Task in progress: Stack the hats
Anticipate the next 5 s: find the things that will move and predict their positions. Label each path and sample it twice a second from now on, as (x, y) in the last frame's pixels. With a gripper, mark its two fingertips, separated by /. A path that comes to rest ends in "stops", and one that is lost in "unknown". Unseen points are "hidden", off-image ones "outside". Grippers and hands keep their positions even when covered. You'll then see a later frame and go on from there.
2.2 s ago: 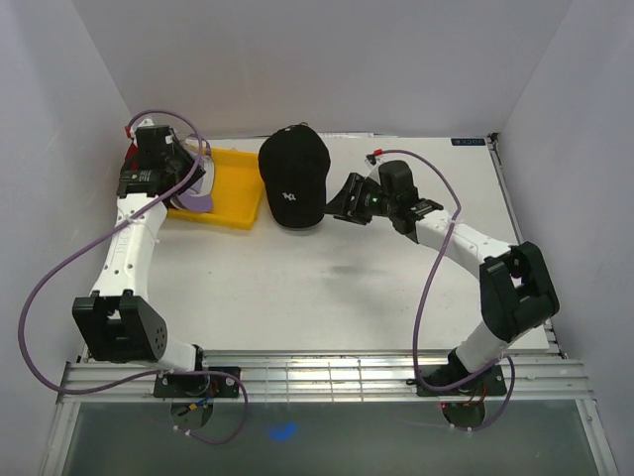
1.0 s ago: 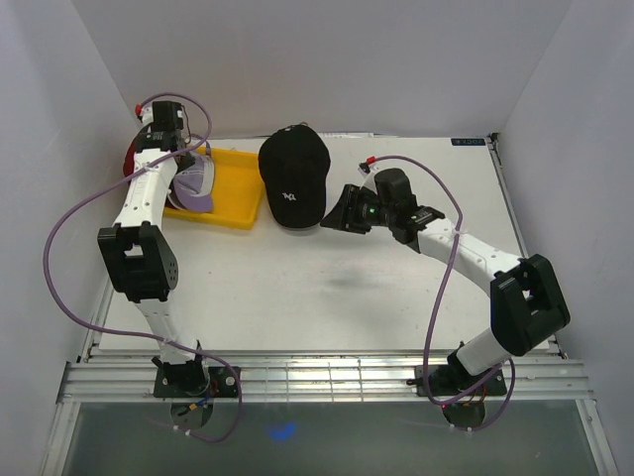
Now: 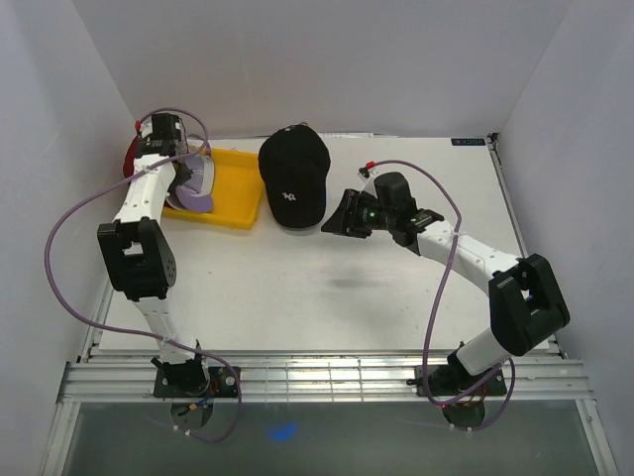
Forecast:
purple LA cap: (192, 176) (197, 170) (206, 163) (218, 166) (224, 180) (227, 196) (223, 196) stops
robot's left gripper: (171, 187)/(177, 184) (183, 183)/(183, 183) (184, 164)/(184, 164) (197, 172)/(197, 172) (206, 205)/(206, 205) (208, 212)/(226, 206) (189, 194)/(210, 185) (166, 193)/(181, 183) (187, 211)/(203, 201) (186, 204)/(201, 194) (195, 191)/(195, 191)
robot's right gripper: (322, 228)/(332, 230) (323, 228)/(332, 230) (323, 226)/(333, 227) (319, 220)/(329, 221) (302, 221)/(312, 221) (263, 215)/(274, 213) (250, 209)/(261, 207) (232, 213)/(243, 210) (247, 218)/(258, 213) (256, 225)/(268, 220) (260, 229)/(272, 223)

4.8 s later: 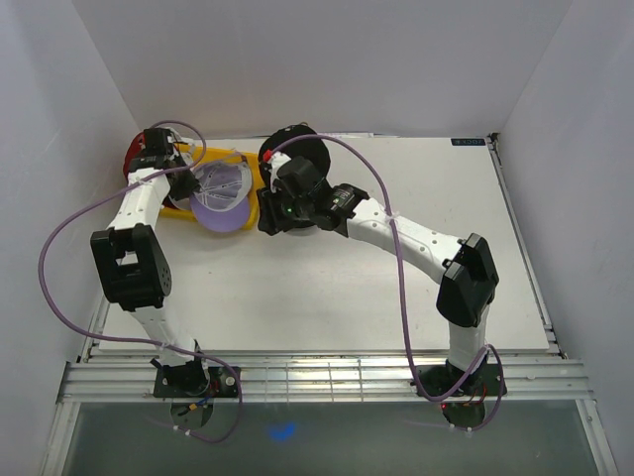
purple LA cap: (221, 193) (219, 191) (217, 175) (228, 184) (238, 203) (246, 211) (231, 218) (226, 222) (214, 196) (274, 84) (280, 80)
robot's left gripper: (190, 194)/(196, 191) (196, 188)/(196, 188) (188, 160)/(188, 160) (196, 182)/(196, 182) (201, 206)/(201, 206) (208, 212)/(208, 212) (210, 212)/(210, 212) (202, 212)/(217, 203) (174, 127)/(196, 112) (174, 170)/(193, 156) (196, 214)/(216, 202)
robot's right gripper: (259, 227)/(271, 222) (254, 219)/(268, 212) (221, 221)/(238, 209) (201, 247)/(225, 226) (203, 248)/(228, 227) (202, 256)/(224, 237) (219, 246)/(223, 241) (225, 242)/(225, 242) (237, 221)/(237, 221) (293, 103)/(293, 103) (300, 97)/(300, 97)

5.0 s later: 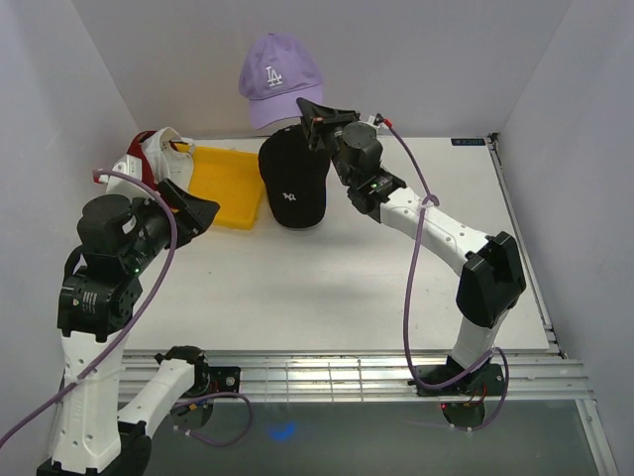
purple LA cap: (280, 79) (296, 118) (289, 120) (290, 124) (289, 144) (293, 157) (294, 164) (294, 169) stops
robot's left gripper: (196, 214)/(216, 204) (201, 225)/(223, 216) (203, 227)/(226, 217) (215, 217)/(239, 207) (213, 214)/(238, 205) (215, 218)/(239, 209) (217, 221)/(241, 212) (218, 223)/(242, 215) (218, 225)/(243, 216) stops
robot's right gripper: (301, 100)/(301, 100) (312, 138)/(312, 138) (307, 143)/(307, 143) (306, 147)/(306, 147) (301, 166)/(301, 166) (304, 182)/(304, 182) (306, 192)/(306, 192) (307, 200)/(307, 200) (308, 201)/(308, 201) (310, 200)/(310, 200) (307, 205)/(310, 214)

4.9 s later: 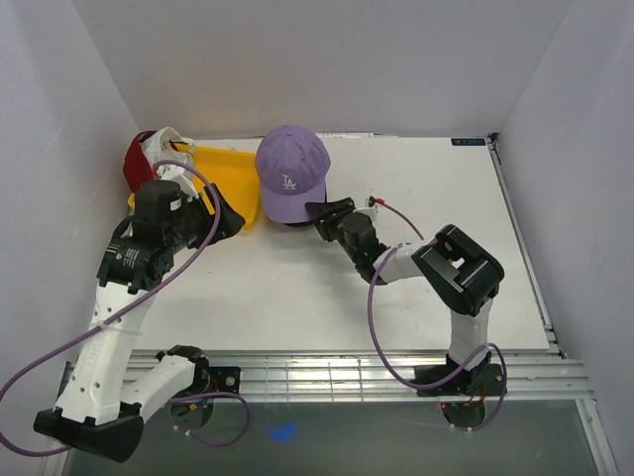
robot's right gripper: (307, 204)/(311, 213) (306, 210)/(311, 222) (301, 211)/(305, 224) (287, 208)/(290, 221) (286, 210)/(287, 216) (288, 211)/(288, 214) (292, 212)/(293, 215) (294, 215)/(295, 218) (295, 215)/(297, 218) (297, 212)/(298, 216) (309, 230)/(316, 243)

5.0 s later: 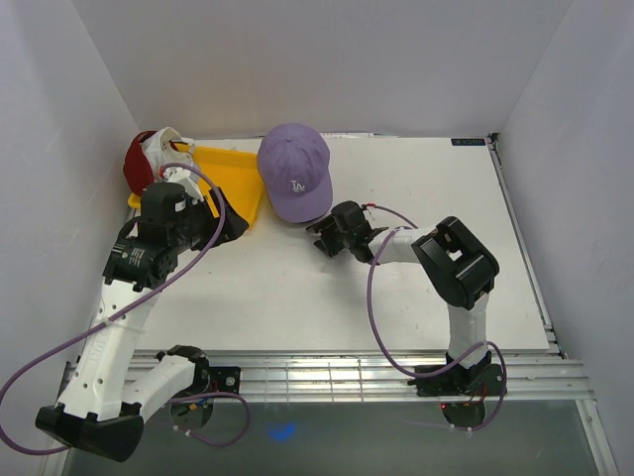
white NY cap: (171, 167) (171, 167) (171, 167) (171, 167) (171, 167) (178, 166) (196, 163) (217, 160) (223, 179) (229, 202) (227, 213)
robot's left gripper: (222, 231)/(247, 224) (223, 228)/(248, 219) (176, 193)/(201, 178) (163, 167)/(184, 155) (160, 176)/(179, 165) (174, 187)/(174, 187) (178, 183)/(178, 183) (200, 173)/(200, 173) (210, 194)/(210, 194) (212, 212)/(216, 210) (206, 207)/(228, 199)
robot's right gripper: (309, 230)/(316, 243) (324, 247)/(334, 261) (323, 260)/(337, 268) (333, 262)/(347, 265) (336, 273)/(351, 276) (337, 277)/(352, 280) (337, 278)/(352, 281) (327, 268)/(343, 269) (310, 260)/(326, 259) (285, 254)/(300, 251) (277, 251)/(293, 247)

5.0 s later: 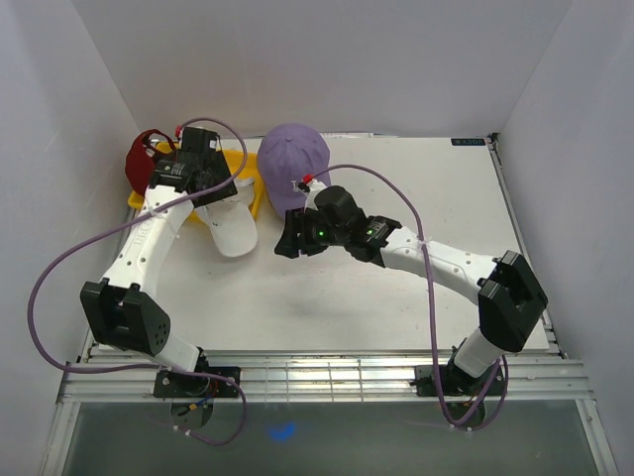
white NY cap: (227, 214) (218, 221) (220, 226) (221, 226) (220, 225) (211, 210) (202, 144) (252, 82) (280, 84) (291, 107) (291, 124)
robot's left gripper: (205, 201)/(228, 193) (193, 163)/(219, 153) (182, 170)/(208, 158) (184, 185)/(209, 174) (183, 185)/(208, 174) (183, 187)/(208, 176) (169, 166)/(194, 154) (121, 156)/(147, 144) (142, 154)/(168, 142) (153, 158)/(177, 146) (158, 160)/(181, 148)
robot's right gripper: (275, 251)/(292, 246) (243, 247)/(261, 239) (207, 274)/(227, 254) (208, 267)/(227, 247) (213, 263)/(225, 249) (214, 251)/(214, 251) (224, 159)/(224, 159) (276, 91)/(276, 91) (301, 93)/(301, 93) (310, 119)/(310, 119) (309, 139)/(309, 139)

